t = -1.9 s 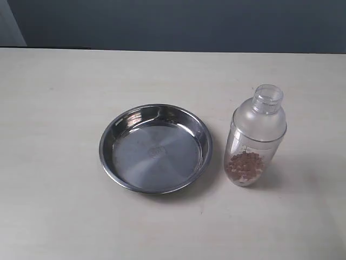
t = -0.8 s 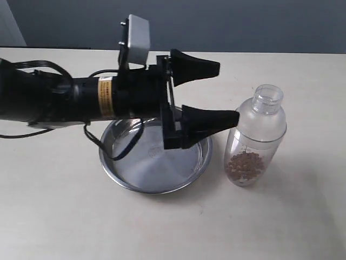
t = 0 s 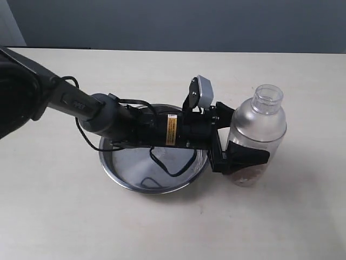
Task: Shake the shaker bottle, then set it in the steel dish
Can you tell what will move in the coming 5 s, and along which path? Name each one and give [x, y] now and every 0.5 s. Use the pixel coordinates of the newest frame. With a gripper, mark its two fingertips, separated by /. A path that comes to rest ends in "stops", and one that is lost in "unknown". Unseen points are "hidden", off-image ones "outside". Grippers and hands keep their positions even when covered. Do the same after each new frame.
clear plastic shaker bottle: [255, 136] [267, 140] [267, 136] [266, 107] [247, 0] [182, 16] [170, 76] [167, 58] [164, 34] [161, 42] [162, 42]
robot's left gripper: [260, 120]/[277, 155] [283, 129]/[300, 170] [282, 130]/[299, 164] [282, 125]/[301, 154] outside [188, 22]/[230, 43] [179, 37]/[221, 58] [175, 54]/[216, 74] [173, 25]/[219, 46] [170, 54]/[213, 76] [165, 75]/[204, 99]

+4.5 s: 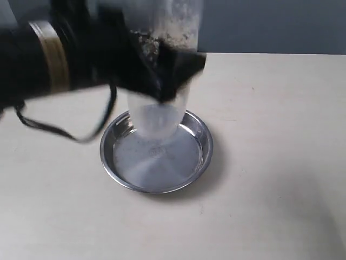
clear plastic shaker bottle: [161, 42] [162, 42] [162, 41] [162, 61] [163, 66] [143, 56] [126, 54] [160, 69] [182, 63] [185, 60] [184, 86]
robot's left gripper: [170, 54]/[213, 76] [165, 75]/[204, 99] outside/[220, 0] outside/[219, 19] [172, 74]/[212, 95] [162, 59]/[203, 83] [159, 66]/[198, 85] [198, 33]/[241, 43] [198, 8]/[248, 27] [188, 79]/[227, 101] [193, 57]/[235, 80]

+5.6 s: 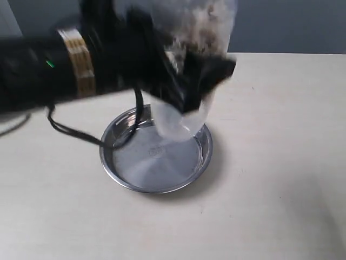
clear plastic shaker bottle: [192, 48] [192, 45] [187, 64] [180, 81] [180, 74] [179, 67] [177, 54] [175, 51] [174, 66] [181, 60] [184, 93]
robot's left gripper: [197, 40]/[242, 68] [183, 79]/[221, 107] [200, 22]/[246, 47] [192, 46]/[234, 65] [188, 84]/[226, 104] [180, 12]/[226, 27] [182, 0]/[231, 18] [174, 89]/[212, 109] [177, 49]/[219, 71] [185, 18]/[232, 36] [190, 70]/[229, 92]

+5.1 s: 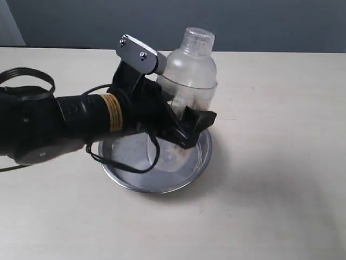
clear plastic shaker bottle: [184, 99] [197, 29] [206, 27] [188, 78] [179, 40] [177, 24] [165, 82] [159, 98] [161, 102] [161, 105] [158, 105]
robot's left gripper: [186, 83]/[223, 105] [194, 4]/[244, 22] [204, 27]/[249, 48] [201, 18]/[249, 40] [169, 71]/[209, 88] [177, 10]/[224, 28] [157, 76]/[191, 88] [153, 88]/[186, 98] [153, 89]/[184, 102] [157, 87]/[191, 106] [150, 66]/[183, 86]

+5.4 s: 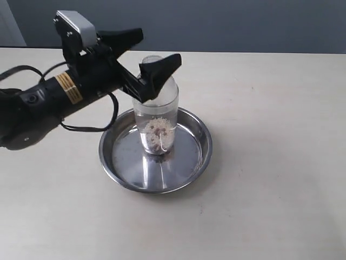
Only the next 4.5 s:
robot's left gripper: [144, 25]/[181, 49] outside outside [1, 140]/[1, 140] outside outside outside stops

